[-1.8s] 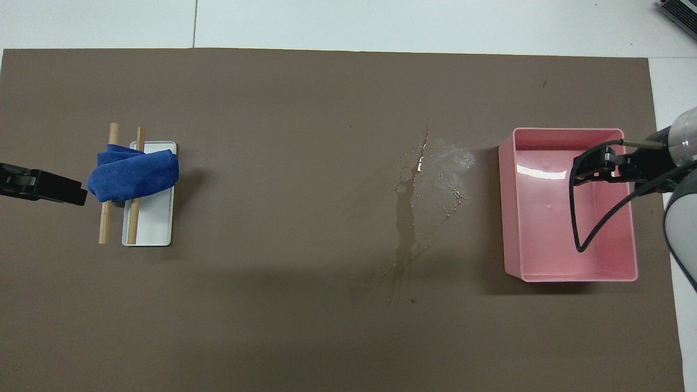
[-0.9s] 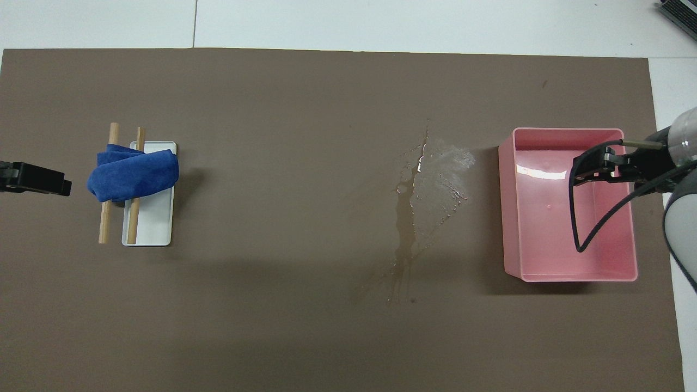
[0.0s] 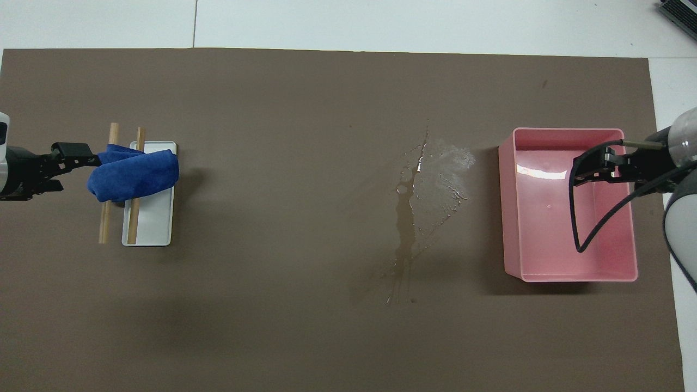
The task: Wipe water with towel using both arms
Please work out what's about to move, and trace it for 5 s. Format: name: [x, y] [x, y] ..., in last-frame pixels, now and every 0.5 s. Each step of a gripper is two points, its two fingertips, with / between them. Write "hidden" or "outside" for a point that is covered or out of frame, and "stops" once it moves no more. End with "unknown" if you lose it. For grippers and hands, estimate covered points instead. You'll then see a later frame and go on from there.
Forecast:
blue towel: [133, 174] [133, 174] [133, 174] [133, 172] [130, 170] [122, 172] [136, 176] [193, 186] [266, 185] [326, 172] [332, 174]
robot's left gripper: [98, 162]/[65, 187] [103, 159]/[75, 188] [113, 155]/[89, 186] [109, 160]/[97, 175] [100, 164]/[96, 169] [88, 157]/[84, 162] [110, 163]/[106, 170] [184, 172]/[181, 181] [253, 169]/[252, 178] [299, 160]/[299, 169] [301, 160]/[302, 169]
robot's right gripper: [635, 189]/[576, 180] [635, 189]/[576, 180] [635, 189]/[576, 180] [635, 189]/[576, 180] [635, 189]/[576, 180] [635, 189]/[576, 180] [635, 189]/[576, 180] [582, 197]/[528, 184] [496, 209]/[444, 200] [417, 210]/[364, 205] [387, 176]/[334, 190]

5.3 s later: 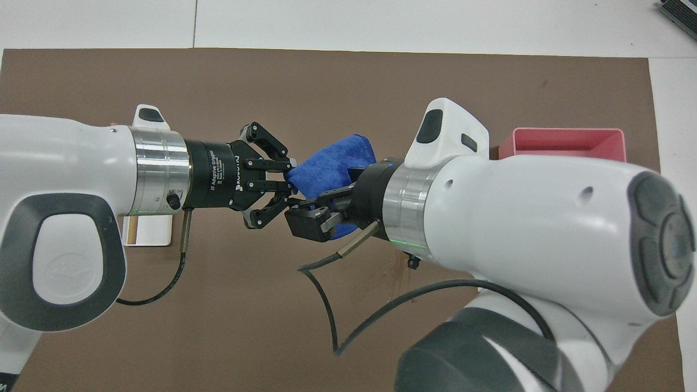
blue towel: [333, 183] [312, 190] [314, 197] [318, 200] [326, 200] [362, 241] [387, 298] [394, 321] [389, 313] [389, 304] [400, 283]
robot's left gripper: [305, 169]/[305, 179] [278, 174]/[278, 183] [287, 180]/[286, 190] [293, 184]/[293, 194] [294, 172]/[292, 202] [252, 150]/[243, 210] [175, 110]/[165, 168] [138, 124]/[104, 162] [125, 178]/[71, 187] [101, 196]/[40, 198] [105, 194]/[45, 196]
robot's right gripper: [351, 177]/[297, 205] [362, 163]/[314, 199] [337, 174]/[297, 206] [322, 182]/[315, 187] [334, 181]/[328, 186] [367, 217]/[361, 221] [395, 286]/[389, 288] [406, 309]/[401, 309] [403, 296]/[398, 295] [406, 287]/[401, 286] [418, 268]/[414, 267]

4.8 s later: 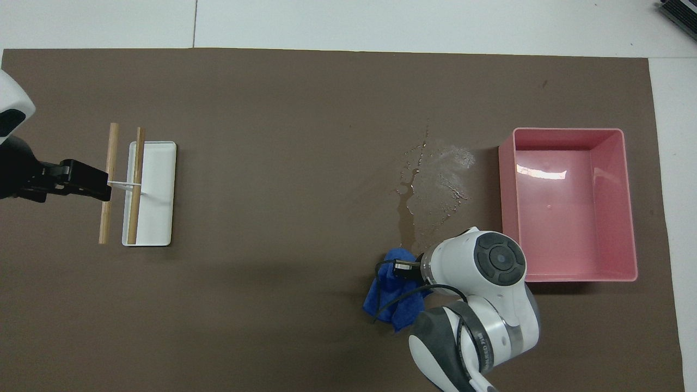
blue towel: [395, 290] [407, 270] [411, 231] [415, 206] [415, 195] [411, 199] [401, 219] [428, 223] [486, 198] [529, 189] [549, 194]
robot's right gripper: [413, 275]/[408, 274] [424, 252]/[420, 251] [428, 215]/[423, 214] [434, 192]/[430, 190] [433, 182]/[429, 181] [426, 190]/[422, 189] [416, 210]/[412, 209] [442, 213]/[437, 212] [516, 185]/[511, 183] [569, 178]/[564, 176] [570, 188]/[565, 186]

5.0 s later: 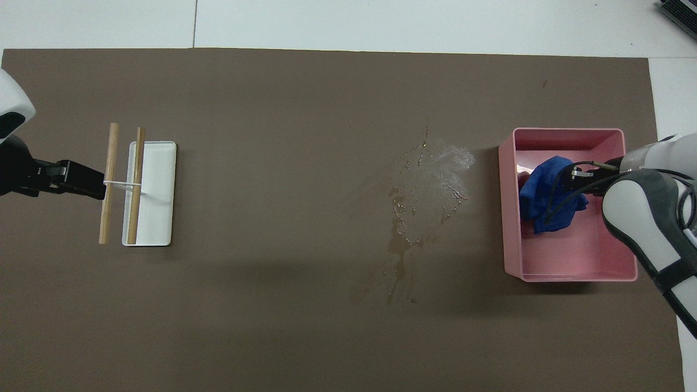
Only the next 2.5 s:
robot's right gripper: [569, 189]/[564, 187] [580, 194]/[560, 188] [606, 192]/[560, 182] [649, 185]/[590, 175] [667, 196]/[604, 186] [659, 203]/[597, 194]

